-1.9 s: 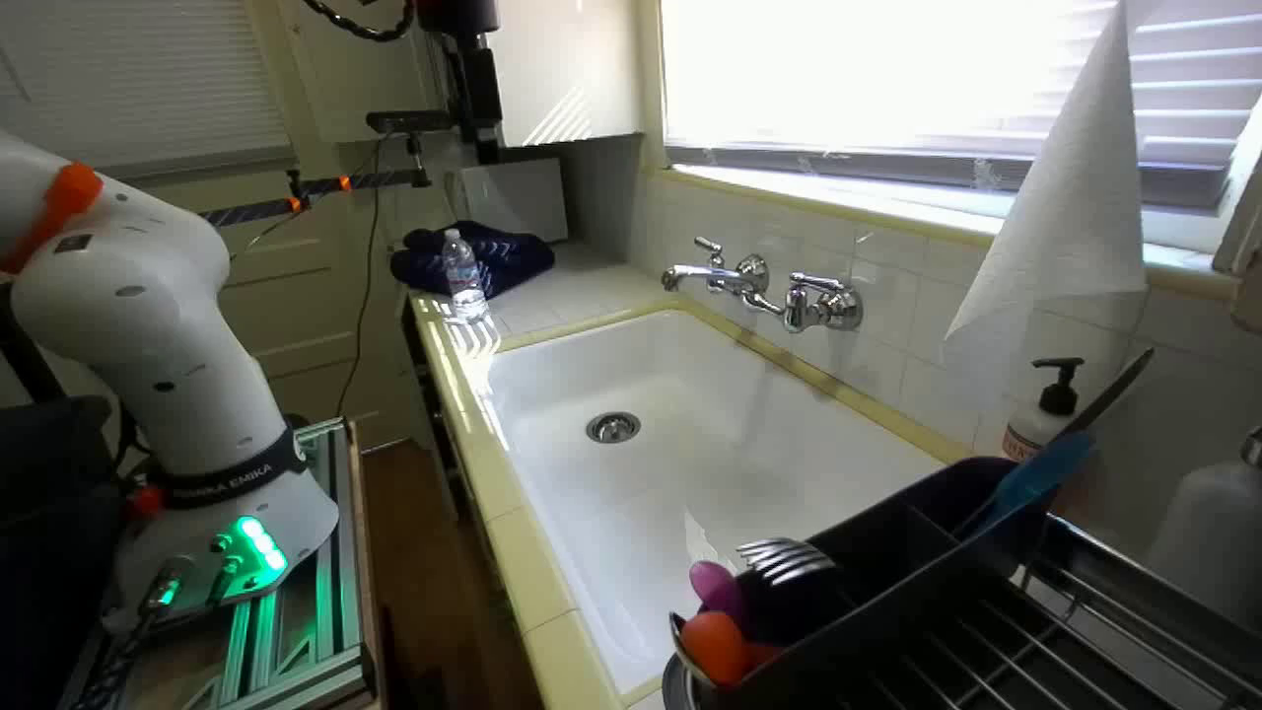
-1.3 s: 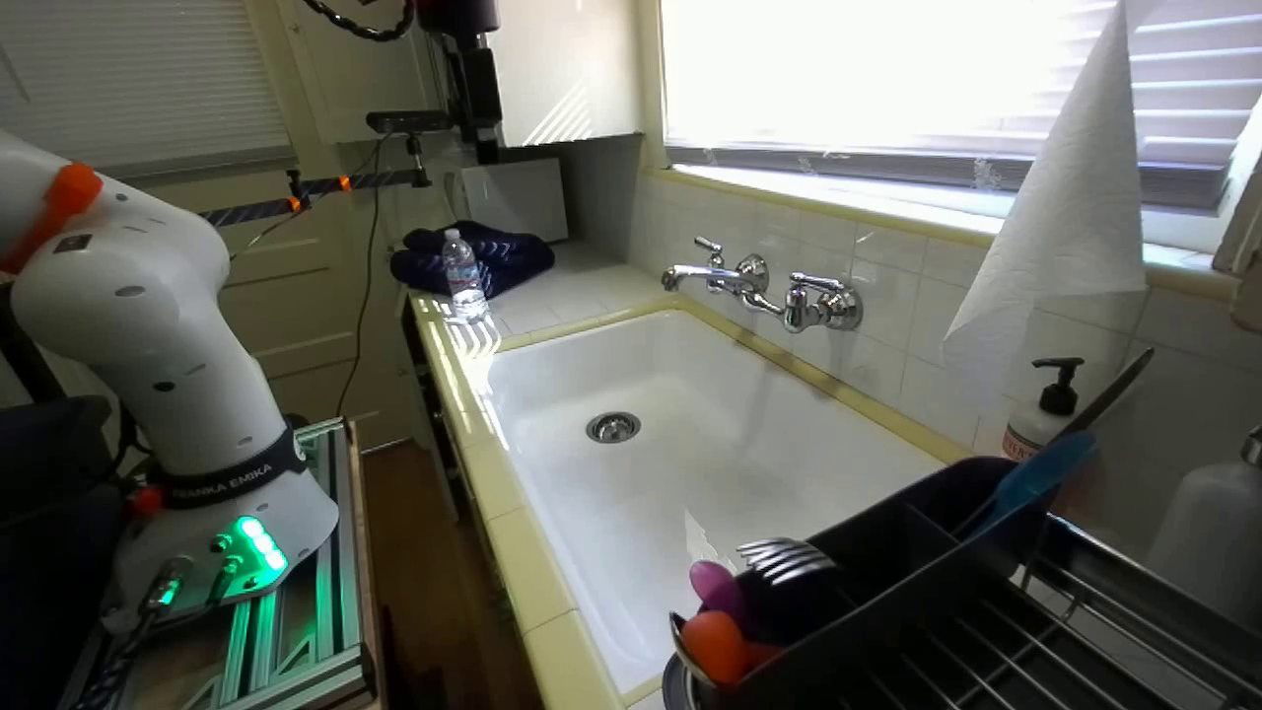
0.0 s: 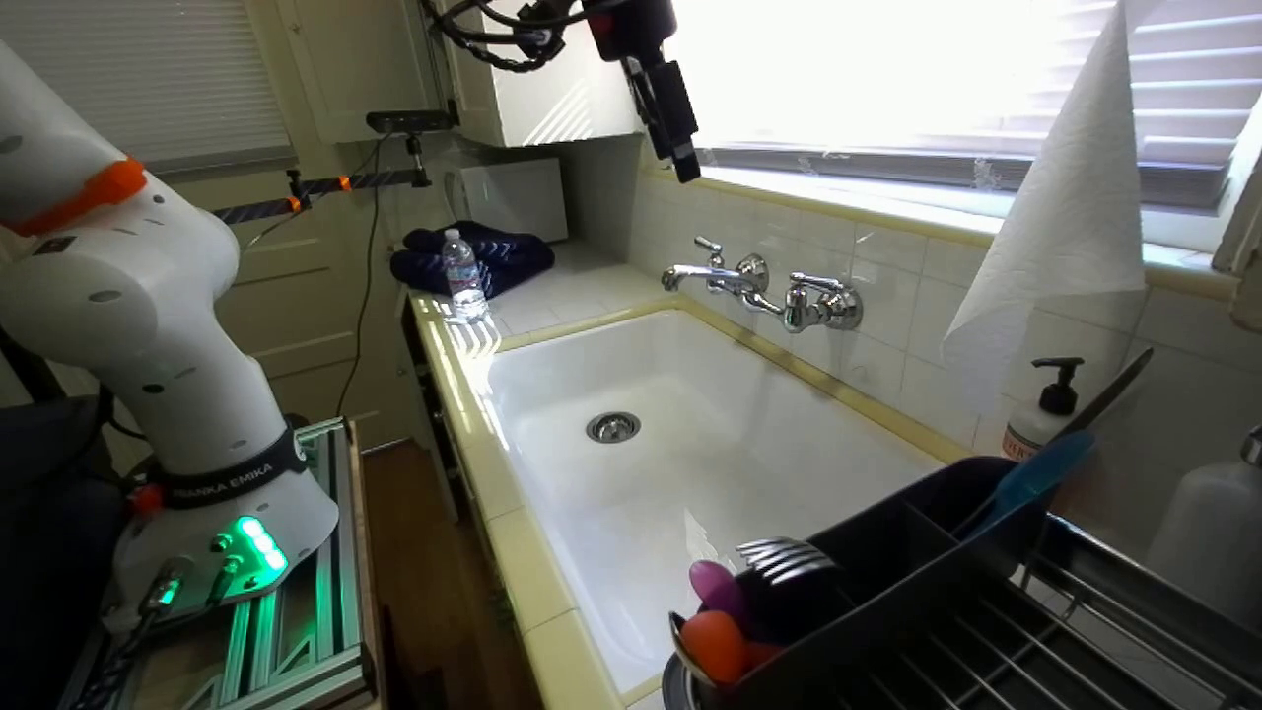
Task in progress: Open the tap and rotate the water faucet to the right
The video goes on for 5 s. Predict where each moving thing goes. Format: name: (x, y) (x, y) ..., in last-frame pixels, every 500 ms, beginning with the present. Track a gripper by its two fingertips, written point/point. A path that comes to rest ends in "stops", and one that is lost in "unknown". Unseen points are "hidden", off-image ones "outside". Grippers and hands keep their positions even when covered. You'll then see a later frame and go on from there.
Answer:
gripper: (689, 179)/(667, 159) (706, 183)/(683, 163) (752, 206)/(733, 183) (821, 260)/(795, 233) (849, 283)/(817, 254) (873, 297)/(836, 267) (881, 312)/(842, 282) (878, 315)/(837, 287) (875, 302)/(832, 283) (849, 326)/(809, 305) (872, 286)/(834, 262)

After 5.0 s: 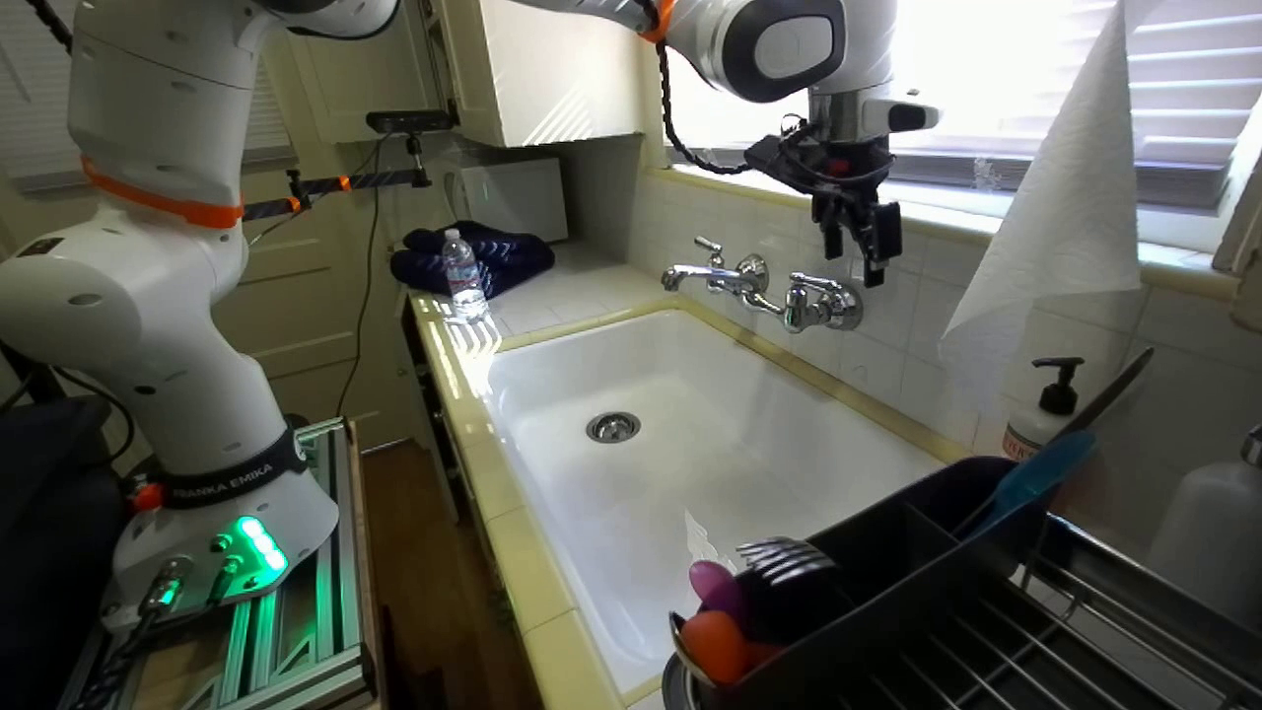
gripper: (872, 286)/(834, 262) (877, 304)/(839, 276) (874, 317)/(835, 288) (865, 318)/(832, 289) (846, 323)/(820, 293) (841, 324)/(817, 294) (835, 324)/(812, 295) (848, 311)/(820, 287) (847, 258)/(817, 237) (792, 242)/(763, 221) (788, 243)/(759, 222)

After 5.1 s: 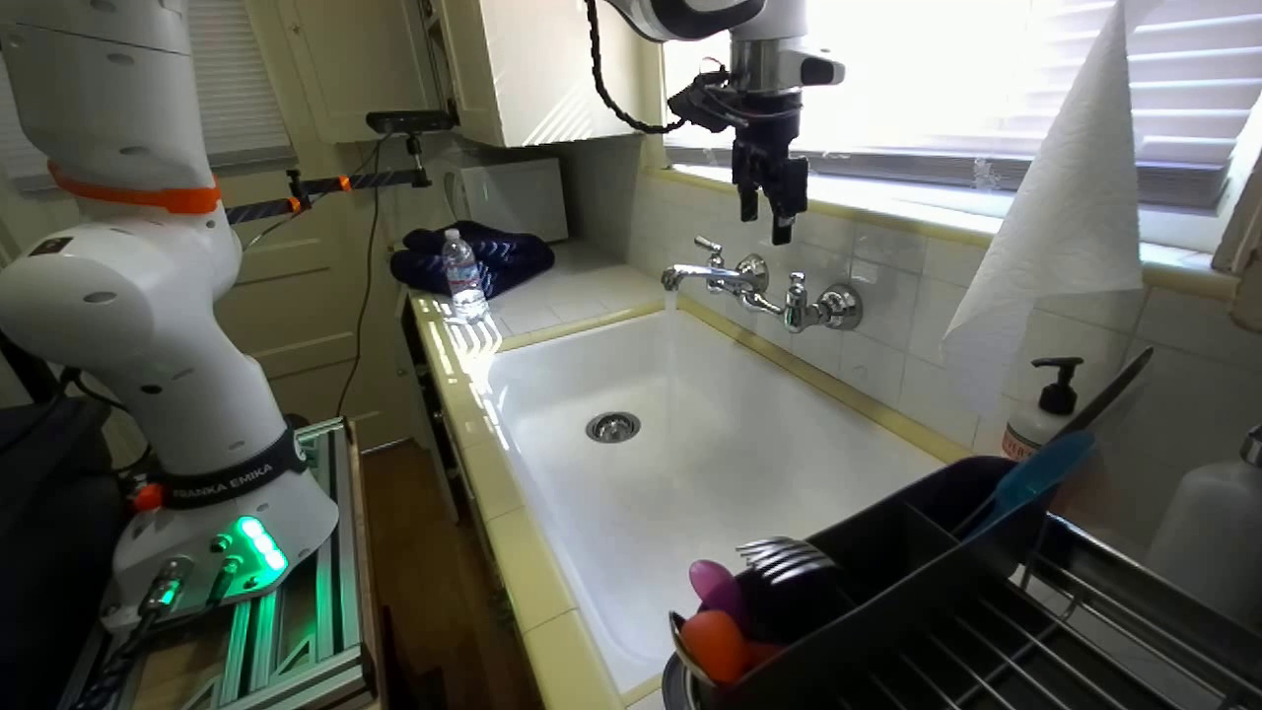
gripper: (781, 244)/(750, 224) (731, 256)/(698, 237) (713, 284)/(677, 265) (711, 299)/(673, 280) (713, 297)/(673, 280) (717, 300)/(677, 283) (734, 306)/(692, 289) (749, 308)/(702, 292) (759, 309)/(710, 294) (757, 302)/(706, 288) (734, 263)/(687, 253)

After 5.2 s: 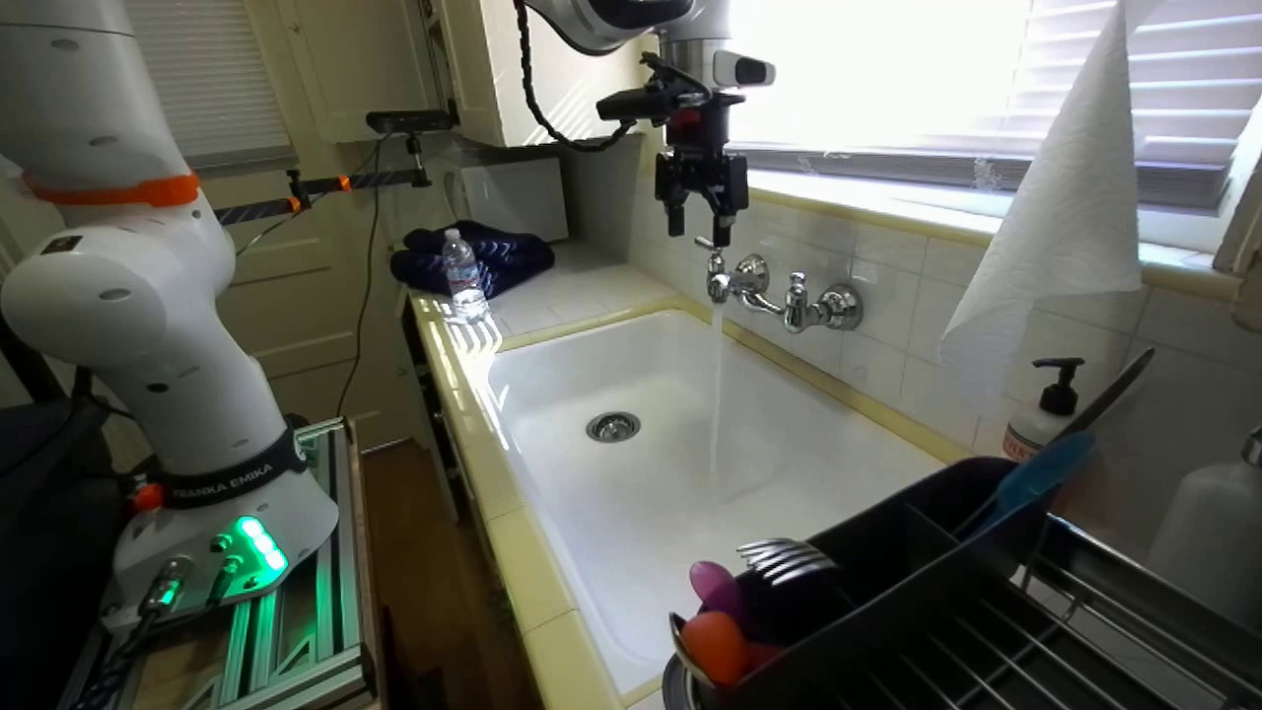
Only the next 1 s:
gripper: (720, 247)/(678, 238) (688, 214)/(652, 208) (677, 195)/(643, 191)

